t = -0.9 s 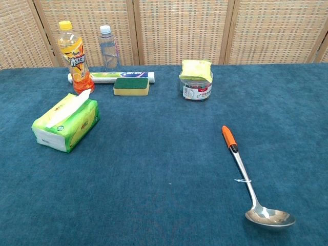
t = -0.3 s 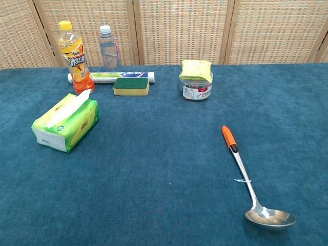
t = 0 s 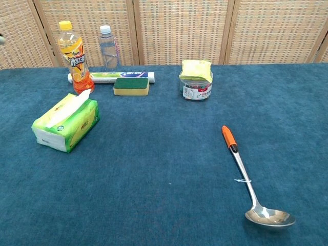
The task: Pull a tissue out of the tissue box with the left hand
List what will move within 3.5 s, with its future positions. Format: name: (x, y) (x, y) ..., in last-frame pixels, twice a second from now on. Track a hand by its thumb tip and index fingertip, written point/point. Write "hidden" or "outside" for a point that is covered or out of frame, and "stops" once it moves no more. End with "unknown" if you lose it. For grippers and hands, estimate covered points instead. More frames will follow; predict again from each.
white tissue: (70, 109) (70, 109) (69, 110) (61, 103) (56, 67) (76, 30) (147, 98) (172, 117)
left robot hand: (0, 64)/(4, 40) (46, 103)/(91, 80) (60, 115)/(84, 112) (54, 98)/(58, 96) (40, 32)/(45, 30) (54, 0)/(58, 0) (142, 69)/(147, 65) (147, 87)/(187, 26)

